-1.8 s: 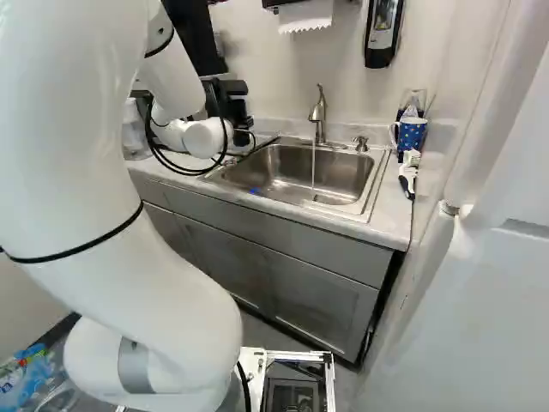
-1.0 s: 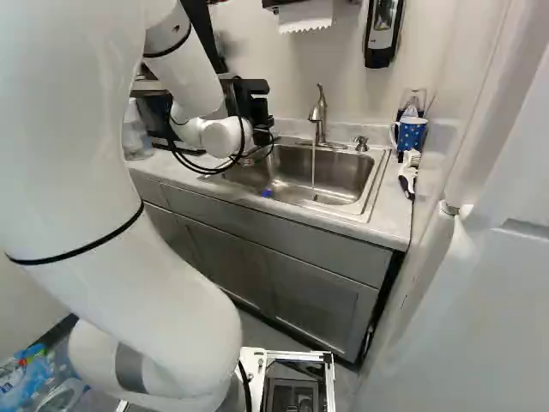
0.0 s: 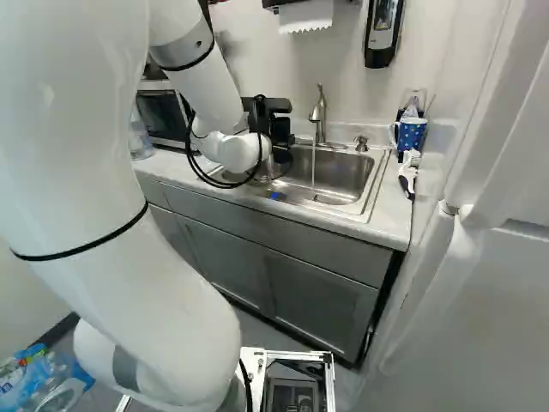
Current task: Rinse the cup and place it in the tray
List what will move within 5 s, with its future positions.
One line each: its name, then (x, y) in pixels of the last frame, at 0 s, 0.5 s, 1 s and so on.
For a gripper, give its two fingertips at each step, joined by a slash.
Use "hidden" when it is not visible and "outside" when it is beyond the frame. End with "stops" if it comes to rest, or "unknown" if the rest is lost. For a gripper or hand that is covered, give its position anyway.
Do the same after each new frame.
dark plastic cup: (280, 141) (287, 151) (293, 161) (300, 166) (307, 167) stops
black robot gripper: (271, 137)/(293, 140) (278, 147)/(299, 150) (284, 157)/(305, 160) (291, 163)/(312, 165) (298, 164)/(319, 167) stops

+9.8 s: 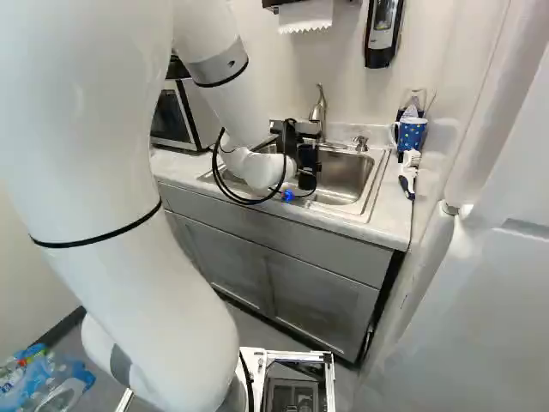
dark plastic cup: (307, 167) (307, 167) (307, 167) (304, 162) (293, 159) (281, 149) (274, 139) (272, 132) (270, 125) (269, 119) (269, 116)
black robot gripper: (298, 164)/(319, 167) (298, 164)/(319, 167) (298, 164)/(319, 167) (294, 160)/(316, 162) (284, 157)/(306, 159) (272, 147)/(294, 149) (264, 137)/(287, 139) (263, 129)/(285, 131) (261, 122)/(283, 123) (260, 116)/(282, 118) (259, 113)/(282, 116)

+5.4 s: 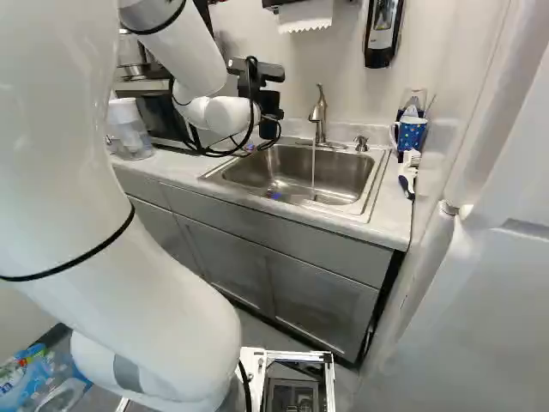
black robot gripper: (259, 111)/(281, 114) (261, 107)/(281, 118) (264, 104)/(279, 121) (266, 102)/(277, 122) (269, 101)/(274, 123) (272, 101)/(272, 124) stops

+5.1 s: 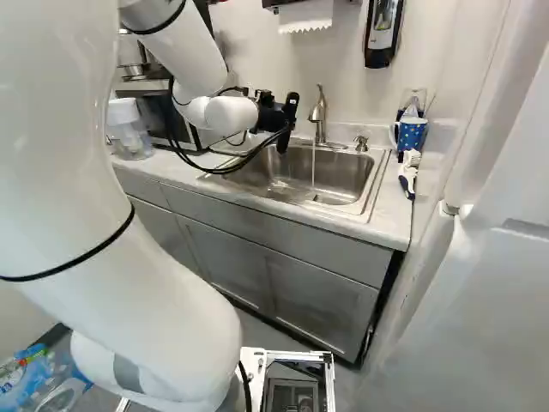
dark plastic cup: (272, 113) (272, 112) (271, 112) (271, 113) (270, 113) (269, 113) (269, 114) (269, 114) (266, 113) (259, 112) (250, 112)
black robot gripper: (276, 103)/(267, 123) (274, 101)/(270, 124) (270, 101)/(273, 124) (267, 102)/(275, 123) (265, 104)/(278, 121) (262, 106)/(280, 120) (260, 109)/(281, 116) (259, 111)/(281, 112) (256, 111)/(279, 111) (250, 109)/(271, 109) (241, 108)/(262, 108)

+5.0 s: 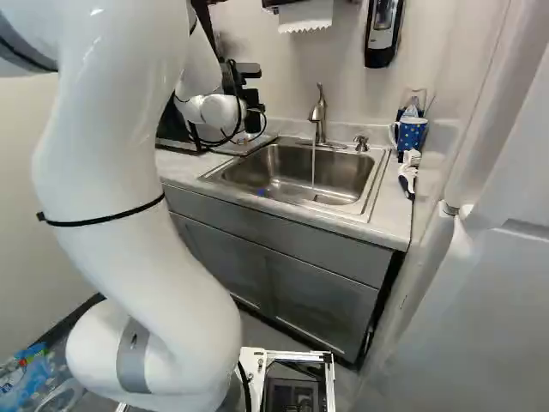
dark plastic cup: (250, 112) (245, 113) (242, 120) (242, 126) (243, 129) stops
black robot gripper: (241, 108)/(262, 108) (235, 110)/(256, 111) (233, 117)/(253, 118) (233, 122)/(254, 122) (231, 124)/(256, 125) (226, 122)/(261, 124) (225, 115)/(261, 117) (225, 107)/(260, 109) (224, 98)/(260, 100) (227, 92)/(263, 93) (231, 87)/(267, 88)

